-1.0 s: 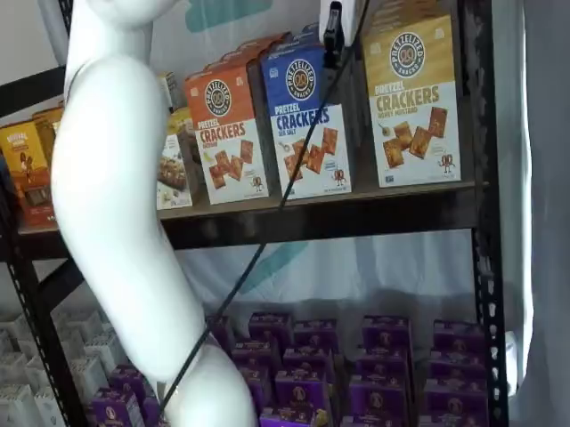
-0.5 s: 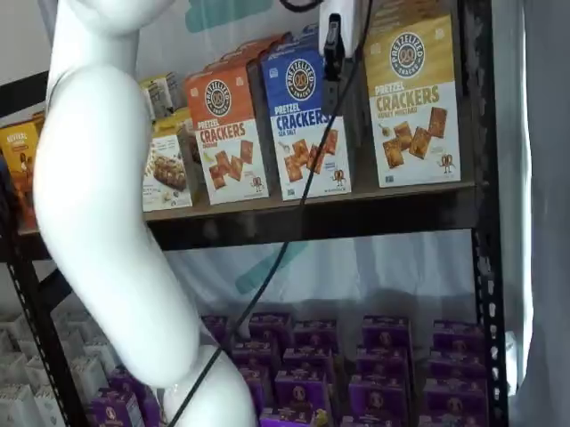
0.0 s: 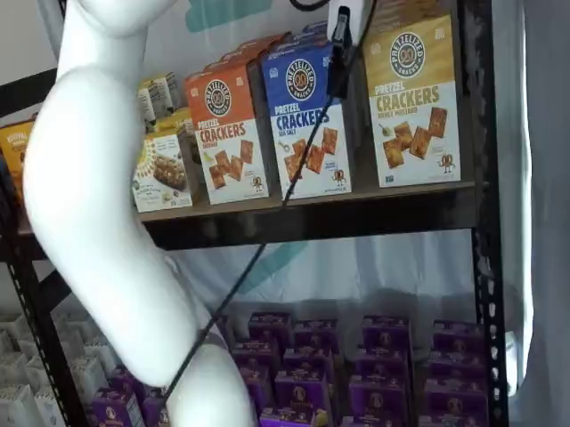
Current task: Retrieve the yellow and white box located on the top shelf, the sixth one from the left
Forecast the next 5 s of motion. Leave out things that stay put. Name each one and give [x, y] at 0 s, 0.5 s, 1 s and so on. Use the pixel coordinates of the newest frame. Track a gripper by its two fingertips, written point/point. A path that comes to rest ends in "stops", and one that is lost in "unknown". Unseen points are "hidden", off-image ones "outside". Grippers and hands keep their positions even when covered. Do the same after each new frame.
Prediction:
gripper: [337, 93]/[348, 59] [340, 71]/[354, 26] [356, 65]/[367, 19] [368, 60]/[377, 16] [372, 56]/[378, 15] [377, 54]/[382, 15] [383, 56]/[387, 20] [387, 55]/[390, 20] [388, 56]/[390, 23] [389, 59]/[390, 30] [390, 59]/[391, 32]

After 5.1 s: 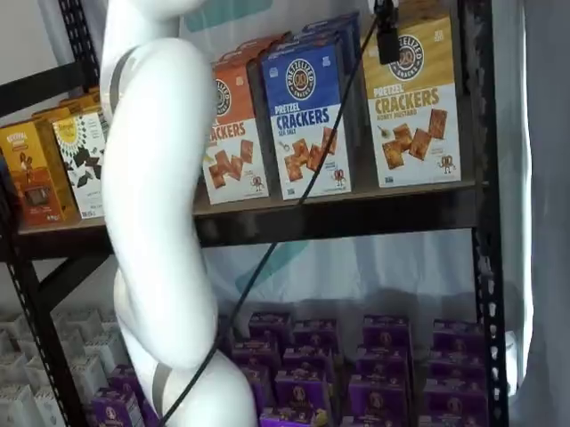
yellow and white pretzel crackers box: [412, 105] [412, 105] [412, 106] [412, 106] [412, 105] [411, 102] [408, 99] [400, 106] [376, 130] [340, 155] [312, 170]
gripper: [390, 59]/[391, 33] [389, 63]/[390, 37] [387, 63]/[389, 40] [389, 60]/[390, 38] [390, 58]/[391, 38] [388, 55]/[389, 36] [386, 49]/[387, 30] [377, 53]/[379, 33] [352, 74]/[356, 55] [313, 100]/[321, 82] [281, 113]/[292, 96]

